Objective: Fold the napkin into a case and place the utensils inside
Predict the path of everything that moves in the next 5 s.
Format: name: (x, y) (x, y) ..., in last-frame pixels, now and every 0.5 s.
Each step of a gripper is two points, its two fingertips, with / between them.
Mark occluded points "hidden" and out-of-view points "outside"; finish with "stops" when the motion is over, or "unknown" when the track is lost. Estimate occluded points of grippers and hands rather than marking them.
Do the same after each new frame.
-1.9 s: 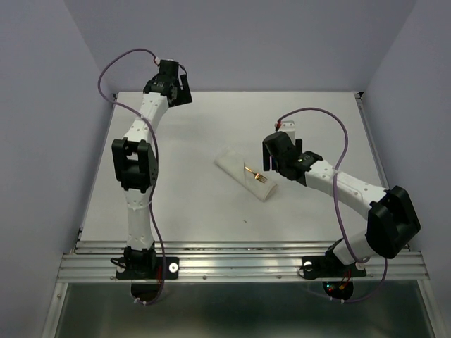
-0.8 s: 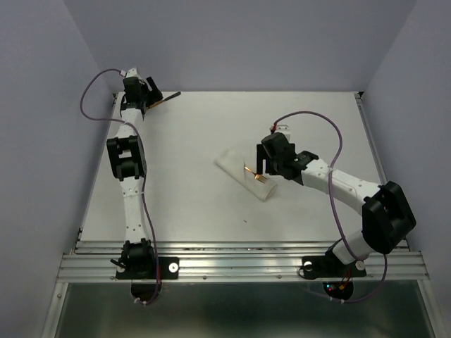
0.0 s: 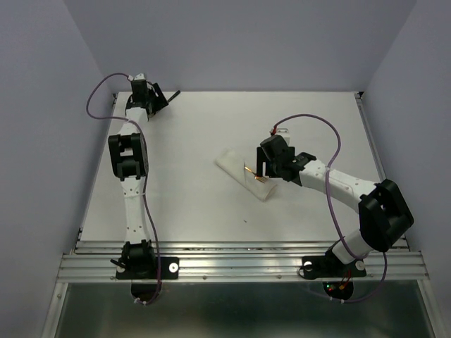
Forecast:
gold knife with dark handle: (166, 103) (169, 107) (173, 108) (173, 108) (173, 108) (173, 108) (173, 109) (177, 117) (185, 138) (188, 156) (188, 156)
robot's left gripper: (154, 109)/(166, 103) (163, 116)/(176, 111) (168, 115)/(182, 111) (163, 98)/(177, 94) (170, 105)/(180, 100) (169, 112)/(178, 108) (171, 114)/(175, 113) (173, 121)/(176, 120) (186, 146)/(189, 145) (179, 159)/(191, 156) (184, 145)/(195, 142)

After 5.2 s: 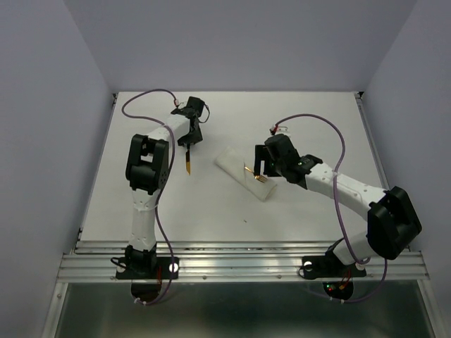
white folded napkin: (245, 175) (245, 175) (245, 175) (229, 179) (221, 179) (221, 179) (221, 179) (221, 179) (220, 180) stops
gold fork: (252, 172) (252, 172) (252, 172) (234, 178) (225, 180) (225, 180) (225, 180) (225, 180) (224, 180) stops
gold knife with dark handle: (188, 156) (192, 155) (190, 150) (186, 150) (191, 171) (199, 188) (206, 200) (211, 197) (214, 189) (211, 191) (210, 191)
robot's left gripper: (184, 145)/(194, 143) (190, 144)/(190, 144) (190, 137)/(190, 137) (188, 133)/(188, 133) (195, 155)/(195, 155) (211, 186)/(211, 186) (213, 189)/(214, 189) (217, 186)/(218, 186) (220, 177)/(221, 177) (215, 177)/(221, 177) (210, 178)/(222, 178)
robot's right gripper: (255, 167)/(274, 167) (270, 167)/(282, 168) (272, 178)/(272, 178) (240, 192)/(240, 192) (238, 177)/(239, 177) (244, 153)/(246, 153) (234, 139)/(235, 140) (230, 145)/(231, 146) (229, 149)/(230, 149) stops

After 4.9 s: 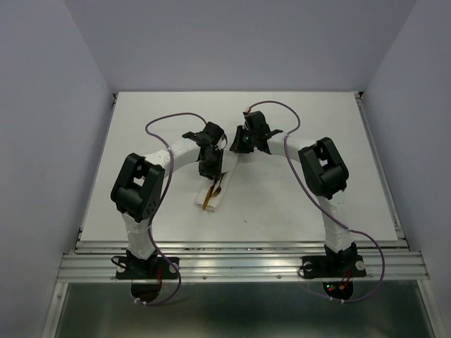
robot's left gripper: (213, 178)/(220, 178) (207, 179)/(219, 180) (205, 190)/(213, 191) (205, 191)/(213, 192) (206, 190)/(211, 191) (207, 188)/(213, 189) (208, 190)/(215, 191) (208, 190)/(215, 191) (209, 190)/(214, 191) (211, 184)/(216, 185) (211, 180)/(215, 181)

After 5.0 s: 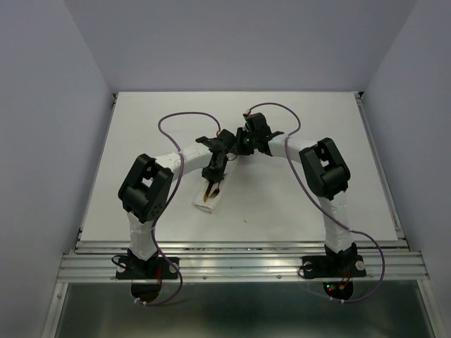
robot's left gripper: (211, 180)/(215, 181) (208, 177)/(216, 180) (206, 179)/(215, 181) (204, 185)/(210, 187) (205, 185)/(209, 186) (205, 181)/(213, 183) (202, 181)/(213, 184) (199, 172)/(214, 175) (202, 158)/(204, 157) (208, 174)/(208, 174) (211, 178)/(211, 178)
robot's right gripper: (229, 153)/(230, 153) (229, 153)/(230, 153) (229, 154)/(229, 154) (228, 154)/(229, 154) (228, 154)/(229, 154) (228, 154)/(229, 154) (230, 155)/(231, 155) (256, 136)/(272, 143) (269, 145)/(285, 149) (223, 159)/(223, 159) (228, 161)/(228, 161)

